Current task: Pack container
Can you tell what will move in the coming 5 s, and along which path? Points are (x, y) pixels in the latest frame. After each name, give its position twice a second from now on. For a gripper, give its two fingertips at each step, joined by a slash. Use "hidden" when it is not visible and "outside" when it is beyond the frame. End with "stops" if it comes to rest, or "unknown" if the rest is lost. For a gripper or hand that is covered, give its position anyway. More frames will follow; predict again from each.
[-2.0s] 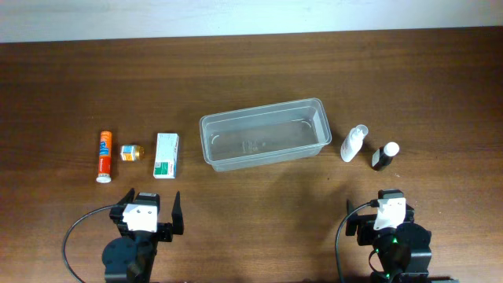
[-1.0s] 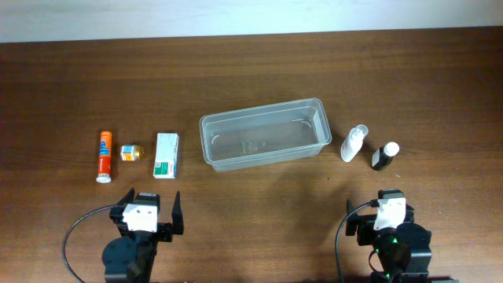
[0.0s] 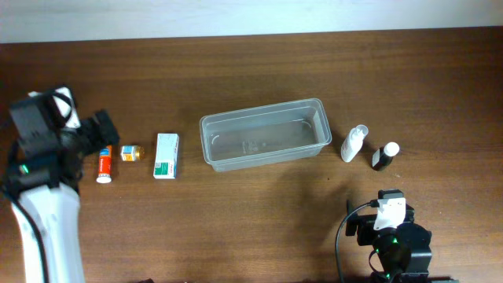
orange tube with white cap: (105, 156) (105, 156) (105, 156) (115, 145) (170, 83) hidden hidden hidden (273, 157) stops
clear plastic container: (266, 134) (266, 134) (266, 134) (266, 134) (266, 134) (266, 134) (266, 134) (265, 136) (246, 152) (242, 156) (242, 156)
robot's left gripper: (65, 139)/(109, 124) (66, 146)/(101, 137) (93, 158)/(117, 156) (101, 156)/(109, 156) (183, 83)/(191, 89) (276, 112)/(278, 121) (293, 115)/(293, 124) (294, 108)/(297, 139) (270, 95)/(284, 133) (234, 115)/(250, 130) (184, 166)/(190, 166)

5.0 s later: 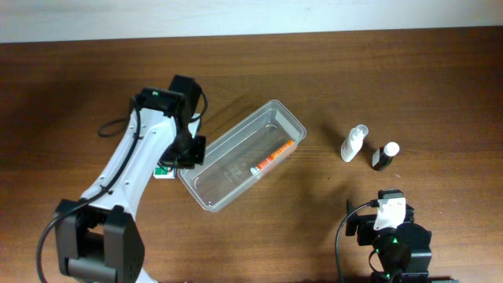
orange tube with white cap: (273, 157) (273, 157) (255, 124) (274, 134) (291, 162) (289, 169) stops
clear plastic container: (242, 156) (242, 156) (241, 134) (255, 141) (260, 151) (260, 154) stops
robot's left gripper: (184, 166)/(190, 166) (186, 152)/(208, 154) (203, 141)/(205, 142) (220, 131)/(222, 134) (229, 134)/(229, 135) (227, 112)/(232, 147) (207, 94)/(228, 114) (117, 153)/(152, 145) (106, 168)/(141, 158) (109, 152)/(144, 152) (120, 154)/(143, 154)

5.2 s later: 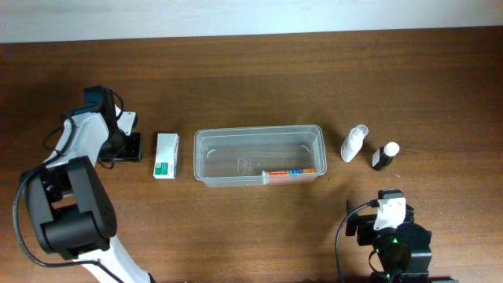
robot's left gripper: (123, 156)/(141, 156) (117, 143)/(136, 140) (194, 135)/(215, 137) (251, 155)/(270, 159) (243, 156)/(262, 159) (243, 159)/(261, 160) (239, 159)/(262, 160) (233, 155)/(261, 154) (249, 165)/(265, 166) (274, 175)/(276, 175) (274, 177)/(279, 178)

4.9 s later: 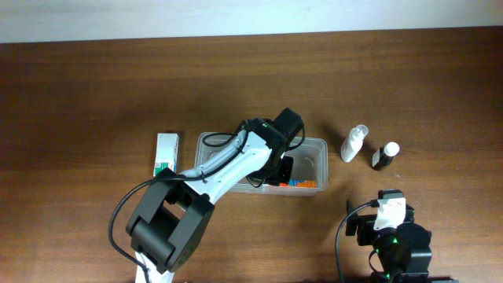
white and green box: (166, 156) (166, 156) (166, 156) (166, 156) (166, 156) (163, 147) (171, 145) (204, 157) (227, 167) (230, 172) (233, 176)
robot's left gripper: (273, 179)/(275, 180) (277, 162)/(285, 164) (264, 147)/(281, 150) (137, 125)/(178, 117) (151, 152)/(183, 145) (163, 150)/(173, 149) (171, 120)/(180, 121) (233, 139)/(235, 149) (234, 149)/(233, 182) (193, 87)/(221, 119) (78, 95)/(128, 95)
robot's right gripper: (349, 201)/(388, 198) (349, 201)/(388, 198) (349, 201)/(388, 198) (349, 201)/(388, 198) (349, 201)/(388, 198) (349, 201)/(388, 198) (349, 201)/(388, 198) (349, 201)/(388, 198) (349, 201)/(388, 198) (349, 201)/(388, 198) (329, 194)/(362, 183)

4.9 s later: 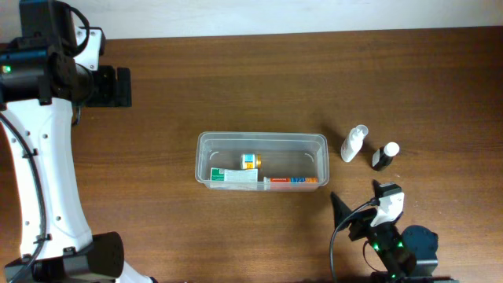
white spray bottle: (354, 143) (354, 143) (354, 143) (354, 143) (336, 145) (319, 146) (311, 155) stops
robot's right gripper: (333, 193)/(368, 183) (350, 166)/(388, 165) (344, 126)/(370, 133) (355, 133)/(364, 135) (366, 123)/(371, 124) (325, 132)/(330, 133) (309, 151)/(314, 152) (301, 147)/(324, 149) (363, 131)/(394, 140) (385, 145)/(408, 155) (380, 149)/(393, 154)

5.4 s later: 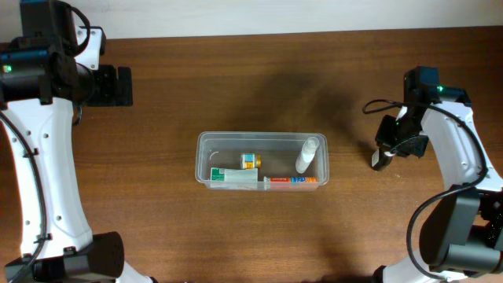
dark bottle with white cap: (384, 156) (387, 149) (325, 149) (288, 151) (286, 152) (270, 166) stops
robot's right gripper: (385, 150)/(388, 152) (389, 139)/(393, 141) (331, 138)/(336, 138) (283, 136)/(287, 136) (279, 137)/(282, 138) (272, 138)/(286, 138) (289, 117)/(311, 119) (352, 102)/(398, 109) (357, 108)/(406, 112) (402, 126)/(463, 123) (375, 183)/(421, 184)

